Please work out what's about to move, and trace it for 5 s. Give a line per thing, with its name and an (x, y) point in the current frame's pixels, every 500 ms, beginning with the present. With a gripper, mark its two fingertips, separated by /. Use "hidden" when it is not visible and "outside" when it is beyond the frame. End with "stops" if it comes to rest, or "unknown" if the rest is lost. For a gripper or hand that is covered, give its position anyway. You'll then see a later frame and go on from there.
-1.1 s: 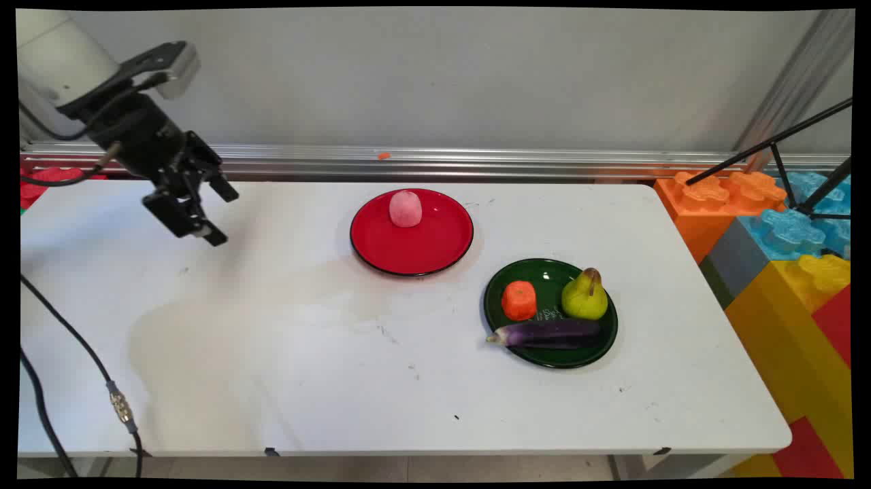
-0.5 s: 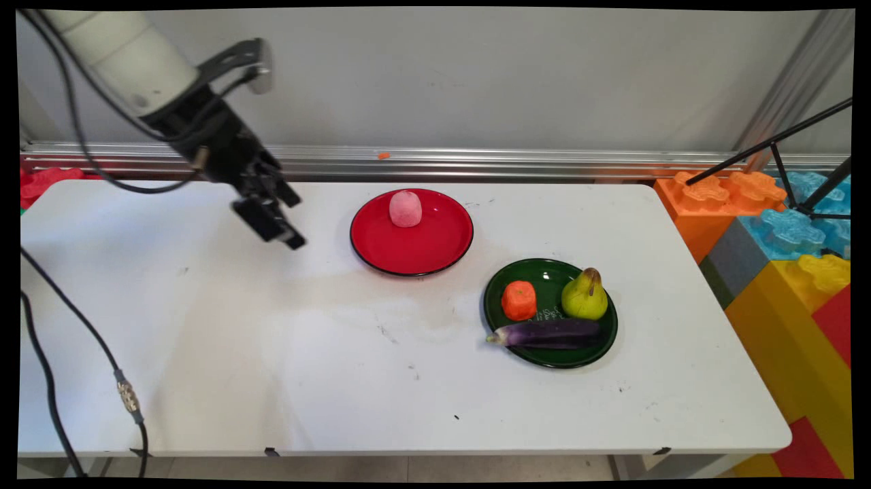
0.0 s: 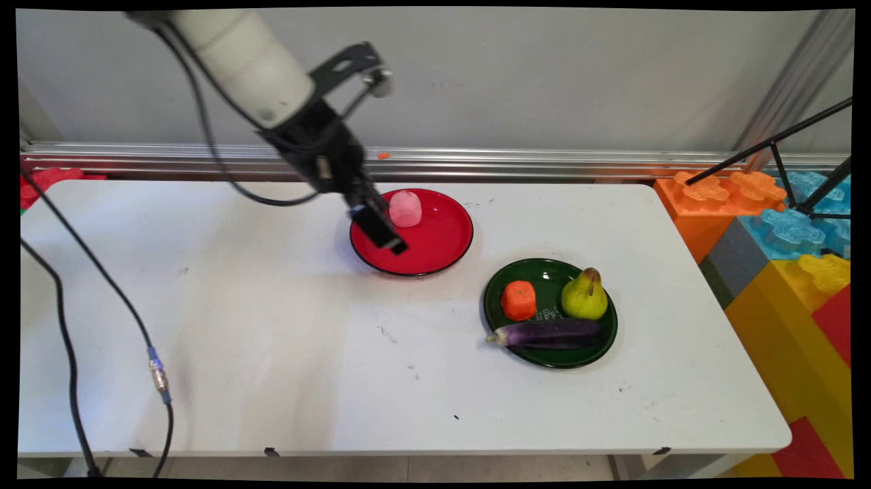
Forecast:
orange foam block: (519, 300) (519, 300) (519, 300) (519, 300) (519, 300) (519, 300) (520, 302) (526, 295) (521, 280) (478, 277) (435, 289)
black robot gripper: (400, 249)/(385, 208) (479, 257)/(463, 219) (504, 274)/(489, 237) (514, 293)/(502, 256) (524, 313)/(515, 275) (527, 316)/(517, 278) (527, 311)/(521, 292) (534, 303)/(528, 286) (529, 287)/(523, 271) (483, 285)/(481, 268) (435, 296)/(440, 280)

